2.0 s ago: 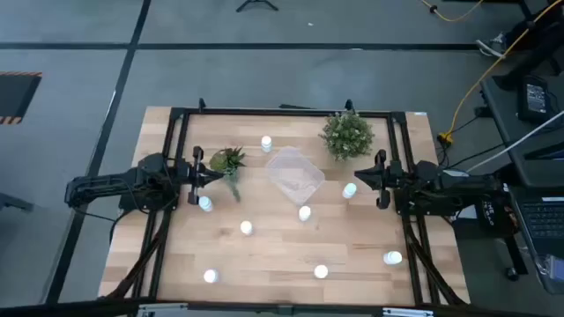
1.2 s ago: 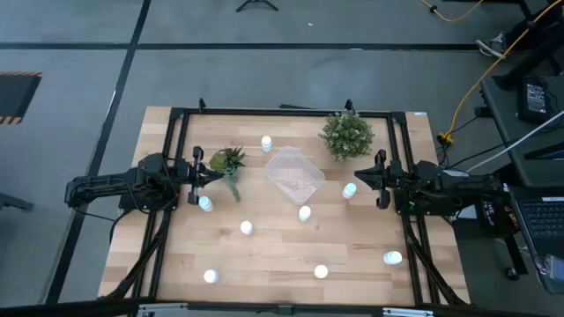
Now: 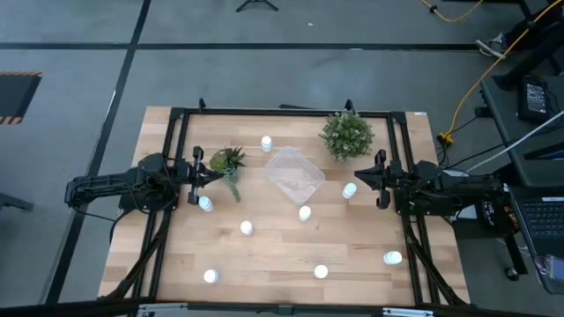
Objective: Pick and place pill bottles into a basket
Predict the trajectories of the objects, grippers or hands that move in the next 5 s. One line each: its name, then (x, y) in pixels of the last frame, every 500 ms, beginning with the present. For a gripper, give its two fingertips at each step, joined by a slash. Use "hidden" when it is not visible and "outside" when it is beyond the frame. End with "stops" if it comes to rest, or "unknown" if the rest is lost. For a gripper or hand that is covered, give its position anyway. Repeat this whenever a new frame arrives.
robot's left gripper: (223, 176)/(223, 176) (223, 176)/(223, 176) (223, 176)/(223, 176) (223, 176)/(223, 176) (223, 176)/(223, 176) (223, 175)/(223, 175) (224, 170)/(224, 170) (223, 163)/(223, 163) (234, 167)/(234, 167) (237, 170)/(237, 171) (237, 170)/(237, 171)

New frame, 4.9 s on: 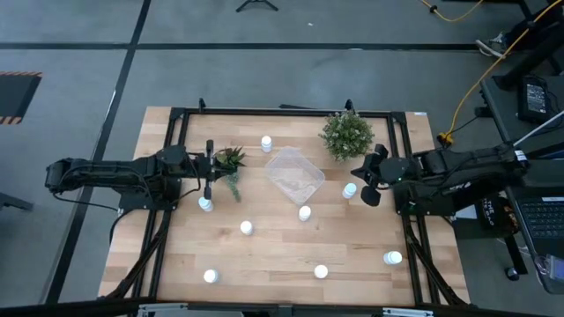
robot's right gripper: (351, 174)/(351, 174) (358, 187)/(359, 187) (358, 187)/(359, 185) (357, 190)/(361, 178) (353, 194)/(359, 180) (351, 197)/(357, 185) (349, 197)/(356, 184) (346, 195)/(353, 183) (347, 192)/(352, 184) (345, 193)/(348, 186) (346, 189)/(349, 181)

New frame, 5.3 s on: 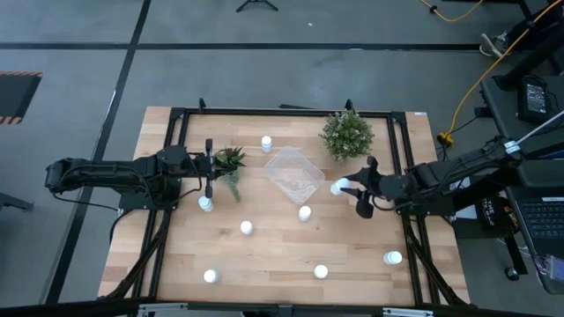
white pill bottle: (340, 186) (325, 181) (318, 179) (316, 179) (314, 179) stops
robot's right gripper: (340, 189)/(342, 180) (324, 183)/(325, 174) (312, 180)/(313, 171) (312, 179)/(312, 171) stops

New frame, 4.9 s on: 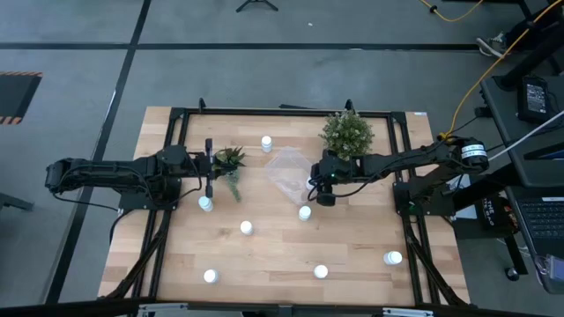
robot's left gripper: (237, 168)/(237, 168) (237, 168)/(237, 168) (237, 168)/(237, 169) (237, 166)/(237, 170) (237, 161)/(237, 176) (240, 155)/(242, 168) (257, 147)/(259, 161) (263, 138)/(265, 151) (265, 135)/(266, 147) stops
robot's right gripper: (310, 184)/(312, 174) (310, 178)/(311, 168) (323, 167)/(324, 160) (325, 176)/(325, 174) (325, 178)/(325, 177) stops

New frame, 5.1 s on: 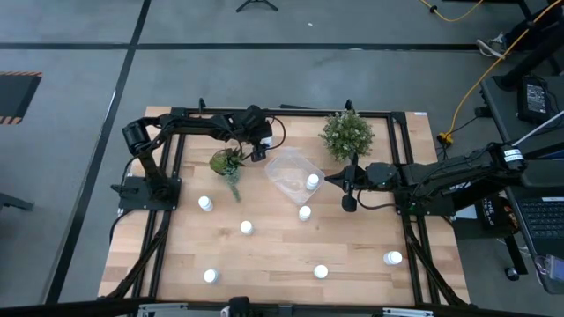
white pill bottle: (266, 144) (265, 144) (261, 143) (253, 144) (253, 160) (267, 173) (282, 179) (293, 183) (296, 185) (299, 186) (299, 190)
robot's left gripper: (267, 135)/(269, 146) (268, 137)/(269, 144) (262, 139)/(262, 146) (256, 134)/(256, 143) (256, 156)/(254, 165) (270, 168)/(267, 177) (289, 174)/(286, 183) (294, 177)/(291, 186) (299, 179)/(296, 187) (302, 181)/(299, 189) (303, 186)/(299, 193)

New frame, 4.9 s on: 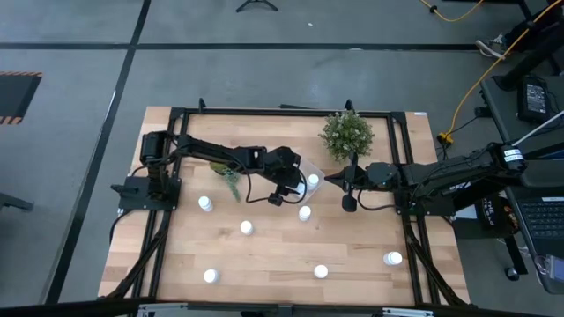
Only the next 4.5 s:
robot's left gripper: (303, 185)/(300, 193) (304, 187)/(300, 195) (305, 185)/(300, 196) (309, 183)/(304, 194) (312, 185)/(307, 196) (298, 175)/(295, 183) (267, 179)/(267, 179) (255, 189)/(255, 189) (245, 208)/(245, 208) (245, 212)/(244, 215)

